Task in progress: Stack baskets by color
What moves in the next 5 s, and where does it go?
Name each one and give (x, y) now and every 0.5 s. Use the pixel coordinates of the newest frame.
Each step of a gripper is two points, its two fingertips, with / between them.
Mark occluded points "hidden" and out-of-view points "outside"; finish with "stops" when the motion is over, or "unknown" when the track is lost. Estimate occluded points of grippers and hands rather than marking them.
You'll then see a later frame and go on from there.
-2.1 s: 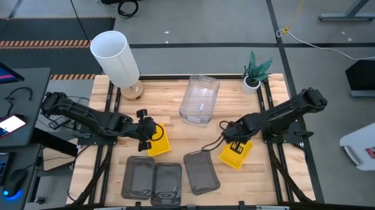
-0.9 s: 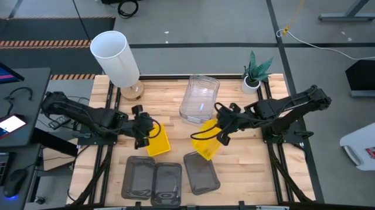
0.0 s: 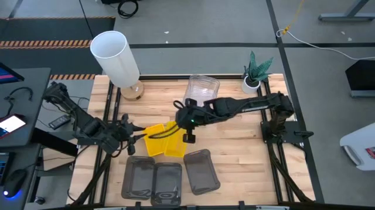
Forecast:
yellow basket: (176, 139) (172, 132) (176, 131) (179, 131) (178, 131) (171, 131) (162, 134) (157, 139) (158, 138) (165, 139) (167, 140)
yellow basket: (156, 140) (156, 140) (157, 140) (160, 140) (163, 139) (163, 139) (163, 139) (163, 139) (164, 139) (165, 140) (167, 141)
robot's left gripper: (146, 129)/(147, 134) (136, 134)/(137, 138) (131, 135)/(133, 138) (142, 128)/(144, 132) (151, 127)/(152, 131) (149, 129)/(150, 132) (147, 129)/(147, 129) (143, 128)/(143, 128) (140, 133)/(140, 134) (138, 124)/(138, 125) (132, 116)/(132, 117)
robot's right gripper: (178, 124)/(178, 123) (174, 115)/(174, 115) (179, 110)/(179, 110) (179, 115)/(179, 115) (180, 115)/(180, 115) (175, 118)/(175, 117) (167, 116)/(167, 115) (159, 121)/(159, 121) (158, 124)/(158, 124) (164, 125)/(164, 125) (173, 127)/(173, 126)

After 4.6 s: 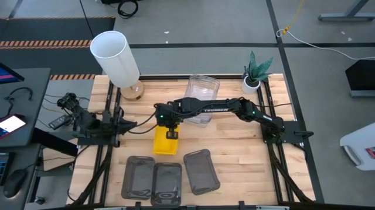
yellow basket: (166, 139) (168, 141) (170, 143) (172, 144) (174, 146) stops
yellow basket: (166, 140) (168, 142) (170, 143) (172, 145) (174, 146) stops
robot's left gripper: (137, 123)/(137, 124) (132, 116)/(132, 117) (132, 116)/(132, 116) (132, 116)/(132, 116) (133, 116)/(133, 116) (133, 116)/(133, 116) (133, 116)/(133, 116) (133, 115)/(133, 116) (134, 116)/(134, 117) (137, 117)/(137, 118) (138, 118)/(138, 119)
robot's right gripper: (167, 125)/(167, 125) (173, 127)/(173, 127) (169, 132)/(169, 129) (168, 132)/(167, 129) (166, 134)/(166, 133) (167, 137)/(167, 136) (166, 137)/(166, 136) (165, 135)/(163, 130) (166, 131)/(164, 125) (174, 133)/(173, 128) (178, 144)/(176, 139)

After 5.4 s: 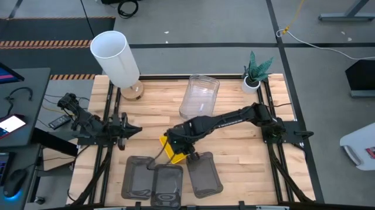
robot's left gripper: (142, 129)/(142, 129) (138, 146)/(138, 146) (139, 142)/(139, 143) (140, 142)/(139, 143) (140, 140)/(140, 141) (141, 138)/(140, 139) (143, 129)/(143, 130) (150, 133)/(150, 135) (159, 136)/(159, 137) (162, 132)/(164, 138) (162, 130)/(164, 138)
robot's right gripper: (182, 152)/(180, 147) (189, 152)/(187, 147) (189, 147)/(189, 142) (187, 147)/(187, 141) (195, 142)/(195, 137) (188, 142)/(187, 137) (186, 127)/(186, 122) (194, 113)/(195, 107) stops

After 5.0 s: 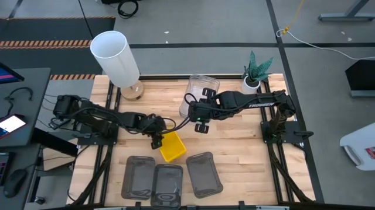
yellow basket: (171, 145) (166, 137) (166, 121) (165, 112) stops
yellow basket: (171, 145) (166, 138) (166, 122) (165, 112) stops
robot's left gripper: (162, 130)/(164, 138) (160, 122)/(162, 128) (158, 108)/(160, 114) (158, 96)/(160, 101) (156, 105)/(158, 110) (154, 137)/(153, 141) (148, 154)/(146, 160) (143, 152)/(143, 161) (141, 151)/(141, 160) (144, 154)/(144, 161) (142, 157)/(142, 160)
robot's right gripper: (196, 113)/(198, 108) (196, 113)/(197, 108) (195, 115)/(196, 109) (195, 115)/(196, 109) (194, 113)/(194, 107) (193, 140)/(193, 134) (197, 162)/(197, 156) (197, 168)/(197, 162) (201, 156)/(201, 152) (207, 141)/(207, 137) (207, 138)/(207, 134)

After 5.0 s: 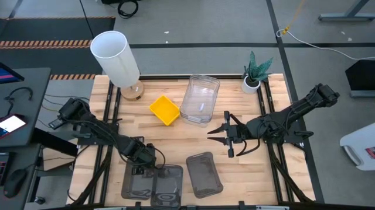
translucent gray basket: (138, 178) (138, 177) (137, 182) (156, 181) (171, 181) (168, 185) (168, 185) (169, 185) (169, 185) (169, 183) (167, 170)
translucent gray basket: (167, 186) (173, 186) (173, 186) (173, 186) (173, 186) (172, 187) (171, 187) (169, 187) (169, 187) (169, 184) (167, 170)
robot's left gripper: (142, 157)/(142, 160) (137, 158)/(137, 159) (136, 161)/(136, 161) (153, 159)/(153, 160) (165, 161)/(165, 161) (164, 163)/(164, 164) (165, 166)/(165, 167) (166, 162)/(165, 168) (170, 160)/(170, 168) (170, 158)/(170, 166) (166, 142)/(166, 147)

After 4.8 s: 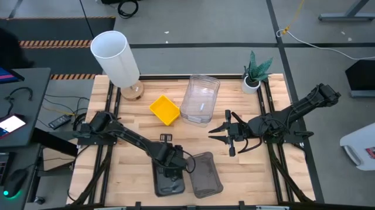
translucent gray basket: (168, 174) (167, 162) stops
translucent gray basket: (168, 175) (167, 163) stops
translucent gray basket: (204, 175) (204, 175) (204, 175) (204, 175) (204, 175) (204, 175) (201, 172) (193, 169) (184, 163) (173, 156) (167, 159)
robot's left gripper: (168, 149)/(167, 155) (165, 138)/(165, 142) (174, 148)/(174, 153) (195, 157)/(195, 162) (198, 149)/(199, 158) (197, 151)/(198, 158) (197, 154)/(197, 155) (197, 149)/(197, 150) (183, 141)/(183, 141) (172, 133)/(172, 133) (167, 136)/(167, 136)
robot's right gripper: (208, 136)/(208, 133) (209, 137)/(208, 133) (209, 139)/(209, 135) (223, 140)/(223, 136) (226, 136)/(226, 133) (226, 130)/(226, 129) stops

